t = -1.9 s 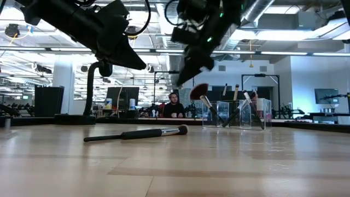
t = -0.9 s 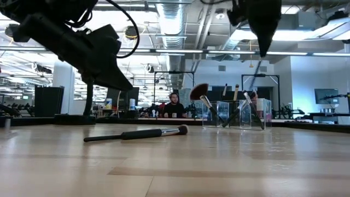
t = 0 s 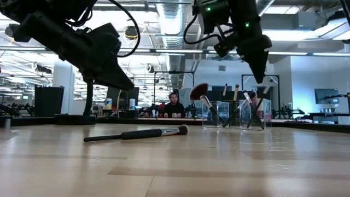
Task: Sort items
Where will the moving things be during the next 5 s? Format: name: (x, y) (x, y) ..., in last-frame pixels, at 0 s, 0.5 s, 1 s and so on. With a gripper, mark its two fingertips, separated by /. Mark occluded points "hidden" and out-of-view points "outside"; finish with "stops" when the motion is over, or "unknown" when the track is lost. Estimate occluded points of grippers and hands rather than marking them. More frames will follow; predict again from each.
thin black makeup brush: (119, 137) (119, 137) (119, 137) (120, 136) (118, 135) (116, 134) (116, 134) (118, 130) (121, 123) (124, 115) (125, 114)
robot's left gripper: (130, 89)/(133, 87) (131, 81)/(131, 77) (127, 111)/(127, 109) (122, 132)/(121, 132) (116, 134)/(115, 136) (120, 120)/(120, 121) (127, 129)/(128, 129) (128, 140)/(130, 141) (129, 139)/(129, 139) (134, 107)/(134, 107) (131, 112)/(132, 112)
robot's right gripper: (260, 83)/(260, 82) (224, 54)/(224, 55) (182, 45)/(181, 47) (171, 52)/(170, 53) (173, 53)/(172, 54) (177, 50)/(175, 52) (177, 50)/(175, 52) (177, 50)/(175, 52) (165, 79)/(164, 80) (151, 120)/(149, 118) (143, 111)/(142, 110)

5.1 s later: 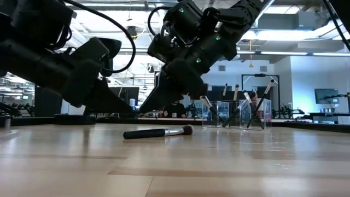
thin black makeup brush: (125, 114) (125, 112) (126, 112) (138, 118) (182, 86) (223, 66) (231, 75) (220, 95) (226, 87) (226, 94) (225, 101)
robot's left gripper: (132, 111)/(132, 111) (133, 110)/(133, 110) (133, 109)/(134, 109) (134, 107)/(136, 107) stops
robot's right gripper: (143, 111)/(142, 110) (143, 112)/(143, 111) (143, 111)/(143, 111) (151, 118)/(151, 117) (192, 83)/(191, 82) (232, 59)/(232, 58) (237, 70)/(237, 70) (227, 86)/(226, 86) (236, 74)/(236, 74) (239, 80)/(237, 80) (233, 82)/(230, 79)

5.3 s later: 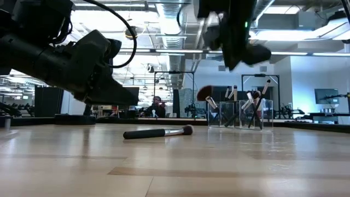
thick black makeup brush with round head: (158, 132) (158, 132) (158, 132) (161, 132) (164, 110) (159, 83) (157, 69) (160, 60) (162, 57) (164, 66) (188, 74)
robot's left gripper: (136, 104)/(138, 103) (168, 79)/(170, 76) (163, 117)/(168, 115) (159, 135)/(166, 137) (162, 124)/(163, 124) (154, 90)/(155, 89) (157, 77)/(157, 76) (164, 63)/(165, 61) stops
robot's right gripper: (231, 72)/(228, 70) (223, 18)/(222, 19) (202, 41)/(201, 42) (182, 59)/(179, 61) (182, 70)/(178, 71) (184, 67)/(178, 69) (179, 60)/(175, 61) (177, 52)/(173, 53) (176, 54)/(175, 54) (178, 61)/(177, 61) (195, 59)/(195, 59)

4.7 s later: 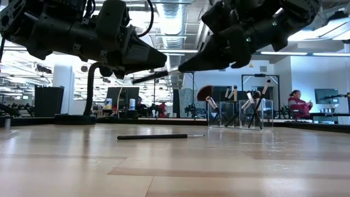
thick black makeup brush with round head: (166, 73) (203, 75) (240, 76) (251, 93) (249, 104) stops
fine-tipped black liner brush: (160, 136) (160, 136) (160, 136) (160, 136) (160, 136) (160, 136) (160, 136) (160, 136) (163, 123) (173, 71) (175, 63)
robot's left gripper: (165, 64)/(167, 60) (165, 66)/(167, 62) (165, 66)/(167, 62) (165, 66)/(167, 62) (165, 66)/(167, 62) (172, 88)/(173, 83) (169, 134)/(171, 135) (166, 143)/(168, 143) (172, 123)/(172, 123) (181, 63)/(181, 63) (180, 61)/(180, 61)
robot's right gripper: (179, 68)/(179, 68) (216, 46)/(216, 46) (268, 65)/(268, 64) (254, 88)/(253, 87) (252, 99)/(250, 98) (224, 52)/(223, 52) (214, 43)/(213, 43) (209, 56)/(208, 56) (202, 62)/(197, 62) (217, 31)/(213, 32) (209, 35)/(205, 38)

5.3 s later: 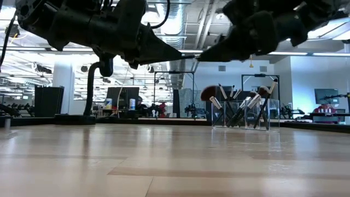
fine-tipped black liner brush: (176, 59) (176, 59) (176, 59) (178, 64) (206, 60) (252, 66) (269, 88) (265, 104) (264, 107) stops
robot's left gripper: (181, 57)/(181, 57) (180, 57)/(181, 57) (180, 57)/(181, 57) (180, 58)/(181, 56) (179, 59)/(182, 56) (179, 60)/(182, 56) (179, 60)/(182, 56) (179, 61)/(181, 58) (177, 50)/(180, 46) (129, 5)/(129, 5) (96, 22)/(96, 22)
robot's right gripper: (202, 56)/(198, 57) (190, 59)/(188, 60) (189, 60)/(189, 60) (191, 64)/(190, 64) (206, 63)/(206, 63) (274, 58)/(274, 58) (275, 72)/(275, 72) (269, 88)/(268, 88) (270, 74)/(268, 74) (256, 4)/(255, 6) (272, 21)/(270, 23)

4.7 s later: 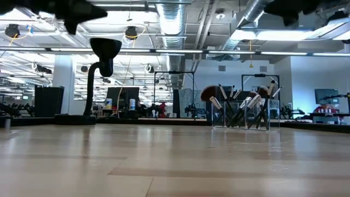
robot's left gripper: (109, 12)/(109, 12) (91, 15)/(91, 15) (91, 24)/(91, 24) (85, 23)/(85, 23) (88, 31)/(88, 31) stops
robot's right gripper: (264, 7)/(262, 10) (276, 23)/(275, 25) (286, 28)/(283, 30) (285, 37)/(283, 39) (285, 36)/(283, 37) (280, 43)/(278, 44) (281, 47)/(279, 48) (280, 49)/(278, 50) stops

